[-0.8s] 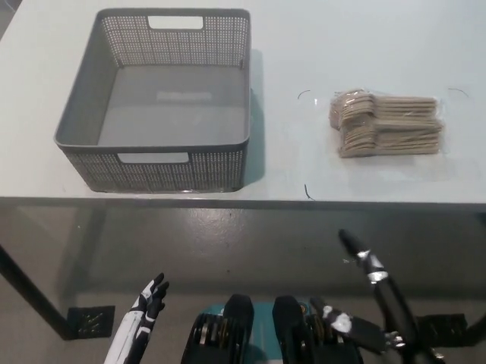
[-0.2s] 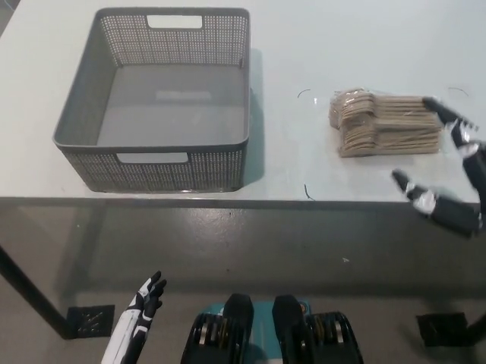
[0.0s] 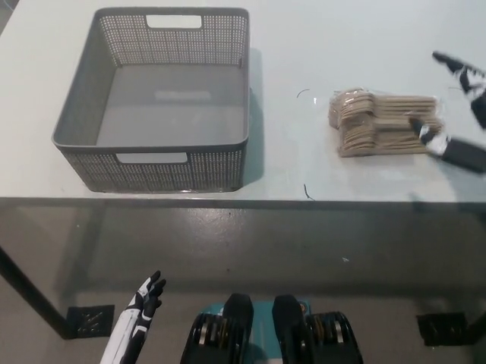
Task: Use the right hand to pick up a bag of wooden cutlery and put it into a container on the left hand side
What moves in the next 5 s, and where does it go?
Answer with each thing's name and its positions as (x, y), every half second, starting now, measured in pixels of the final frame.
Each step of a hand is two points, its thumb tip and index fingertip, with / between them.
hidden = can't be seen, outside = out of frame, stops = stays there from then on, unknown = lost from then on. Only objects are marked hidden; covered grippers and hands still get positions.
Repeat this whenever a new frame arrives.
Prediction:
bag of wooden cutlery: (386, 124) (386, 124) (386, 124) (386, 124) (386, 124) (384, 126) (383, 131) (383, 129) (383, 121) (384, 82) (362, 37)
left hand: (160, 302)/(165, 280) (159, 301)/(165, 278) (159, 293)/(165, 271) (161, 294)/(167, 272) (163, 295)/(169, 273) (166, 296)/(172, 274) (166, 295)/(172, 273) (165, 288)/(171, 267) (164, 282)/(171, 261) stops
right hand: (411, 120)/(434, 54) (401, 83)/(413, 31) (391, 108)/(393, 62) (389, 117)/(385, 76) (384, 122)/(380, 84) (374, 130)/(373, 92) (365, 139)/(368, 101) (361, 131)/(369, 96) (359, 120)/(369, 83) (364, 74)/(368, 33) (346, 20)/(347, 2)

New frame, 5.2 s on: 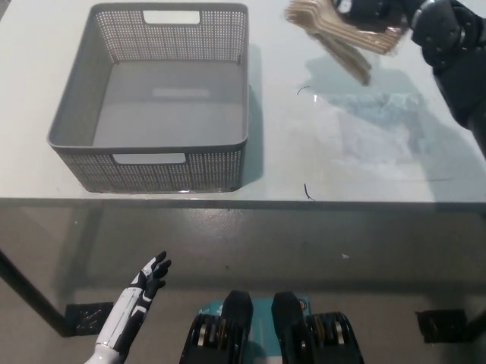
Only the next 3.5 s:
bag of wooden cutlery: (347, 23) (243, 6) (139, 39) (149, 121) (147, 138) stops
left hand: (164, 283)/(171, 261) (172, 287)/(179, 266) (177, 288)/(185, 268) (179, 285)/(187, 265) (182, 288)/(191, 268) (182, 290)/(190, 271) (178, 291)/(187, 273) (168, 283)/(177, 265)
right hand: (333, 2)/(334, 0) (226, 0)/(232, 0) (114, 6)/(125, 0) (130, 22)/(154, 0) (172, 13)/(201, 0) (233, 57)/(257, 22) (289, 214)/(308, 133) (319, 298)/(345, 217)

